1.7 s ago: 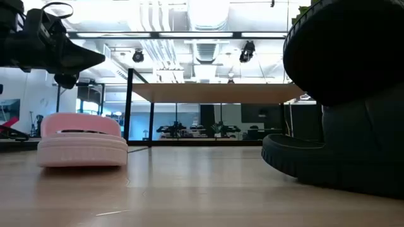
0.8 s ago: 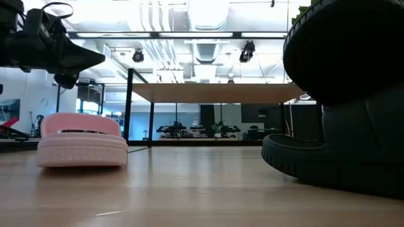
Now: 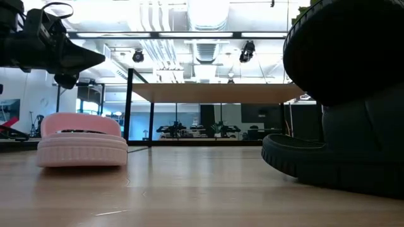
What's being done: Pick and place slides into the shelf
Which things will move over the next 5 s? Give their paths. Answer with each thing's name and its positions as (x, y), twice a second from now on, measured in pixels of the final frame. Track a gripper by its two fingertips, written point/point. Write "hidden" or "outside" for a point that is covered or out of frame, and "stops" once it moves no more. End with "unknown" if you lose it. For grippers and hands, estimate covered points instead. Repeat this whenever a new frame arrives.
black slide sandal: (352, 50) (352, 50) (352, 50) (352, 50) (352, 50) (356, 51) (360, 51) (365, 52) (323, 46) (287, 48) (265, 77)
black slide sandal: (348, 146) (348, 146) (348, 146) (348, 146) (348, 146) (350, 138) (353, 128) (355, 117) (351, 133) (348, 145) (348, 145)
left gripper: (105, 59)/(104, 56) (105, 53)/(104, 49) (103, 37)/(102, 33) (100, 23)/(99, 19) (106, 35)/(105, 31) (108, 40)/(107, 36) (109, 42)/(108, 38) (110, 44)/(109, 40) (110, 44)/(109, 40) (111, 44)/(110, 40) (112, 48)/(111, 44)
right gripper: outside outside outside outside outside outside outside (372, 35)/(381, 37) (326, 29)/(334, 31) (286, 32)/(293, 33) (263, 63)/(270, 64)

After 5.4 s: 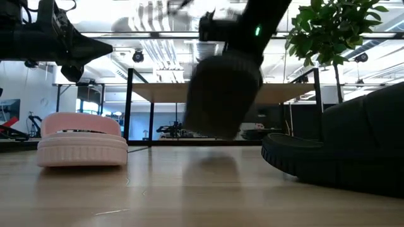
black slide sandal: (223, 96) (223, 112) (223, 128) (223, 137) stops
black slide sandal: (348, 145) (348, 145) (348, 145) (348, 145) (348, 145) (349, 144) (349, 143) (350, 141) (343, 140) (338, 140) (338, 140)
left gripper: (113, 50)/(112, 46) (113, 50)/(112, 46) (113, 50)/(112, 46) (113, 50)/(113, 46) (114, 53)/(113, 48) (114, 54)/(113, 50) (114, 56)/(113, 52) (115, 58)/(113, 54) (117, 63)/(116, 60) stops
right gripper: (225, 87)/(231, 88) (228, 95)/(234, 93) (230, 103)/(237, 99) (257, 82)/(273, 81) (289, 26)/(318, 31) outside outside (321, 103)/(359, 105) (291, 79)/(323, 87) outside outside

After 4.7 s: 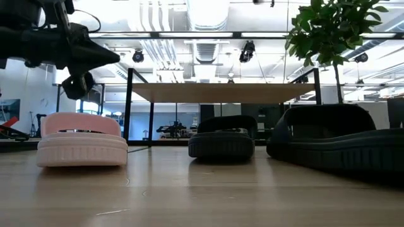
black slide sandal: (223, 137) (223, 137) (215, 137) (208, 137) (202, 137) stops
black slide sandal: (338, 140) (338, 140) (318, 140) (298, 139) (282, 139) stops
left gripper: (120, 60)/(119, 56) (117, 62)/(117, 58) (117, 64)/(117, 60) (117, 67)/(117, 63) (123, 71)/(124, 67) (153, 84)/(154, 80) (182, 97)/(185, 93) (198, 113)/(202, 109) (194, 132)/(197, 129) (191, 140)/(195, 137) (191, 140)/(195, 137)
right gripper: outside outside outside outside (325, 140)/(331, 140) (348, 122)/(356, 123) (372, 103)/(380, 105) (365, 95)/(374, 97) (313, 102)/(321, 103) (292, 138)/(299, 139) (291, 158)/(298, 159)

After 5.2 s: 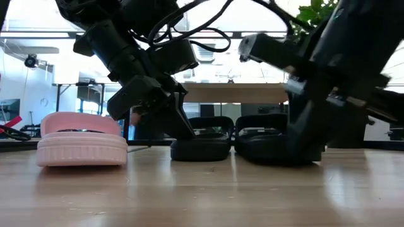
black slide sandal: (202, 139) (202, 138) (202, 138) (202, 138) (202, 138) (194, 138) stops
black slide sandal: (277, 139) (271, 138) (269, 138) (269, 138) (269, 138) (253, 138) (251, 138) (252, 138) (251, 138) (251, 138) (248, 137)
left gripper: (192, 140)/(196, 137) (193, 120)/(197, 117) (165, 90)/(169, 87) (151, 99)/(155, 95) (157, 128)/(160, 124) (165, 130)/(168, 126) (160, 130)/(164, 126) (150, 116)/(153, 113) (138, 99)/(141, 96) (126, 82)/(129, 79) (124, 79)/(127, 76)
right gripper: (290, 156)/(297, 158) (268, 134)/(274, 136) (308, 102)/(313, 103) (337, 130)/(344, 131) (317, 143)/(322, 143) (283, 141)/(288, 141) (272, 137)/(277, 137) (270, 140)/(275, 140) (269, 145)/(275, 146) (268, 150)/(274, 151) (251, 145)/(257, 145)

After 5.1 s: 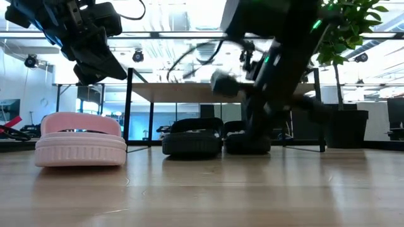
left gripper: (124, 79)/(127, 76) (122, 81)/(126, 78) (117, 88)/(120, 85) (111, 95)/(115, 92) (109, 99)/(113, 96) (110, 93)/(115, 90) (113, 87)/(116, 84) (113, 88)/(117, 84) (113, 88)/(117, 84) outside outside
right gripper: (247, 143)/(252, 144) (196, 138)/(201, 139) (190, 144)/(195, 146) (188, 148)/(194, 149) (187, 141)/(193, 142) (197, 126)/(203, 127) (230, 123)/(235, 124) (247, 140)/(253, 141) (233, 136)/(240, 138) (207, 113)/(216, 119) (181, 90)/(191, 100)

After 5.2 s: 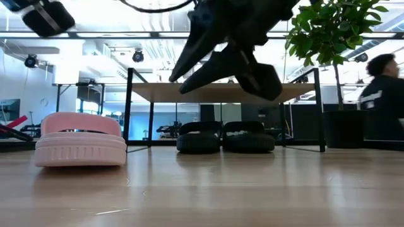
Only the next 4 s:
pink slide sandal: (81, 141) (81, 141) (81, 141) (81, 141) (81, 141) (86, 140) (89, 140) stops
right gripper: (170, 81)/(181, 93) (164, 61)/(191, 93) (140, 32)/(161, 67) (82, 54)/(92, 87) (76, 88)/(85, 115) (96, 104)/(103, 124) (99, 107)/(104, 125) (98, 111)/(102, 126) (98, 115)/(101, 127)

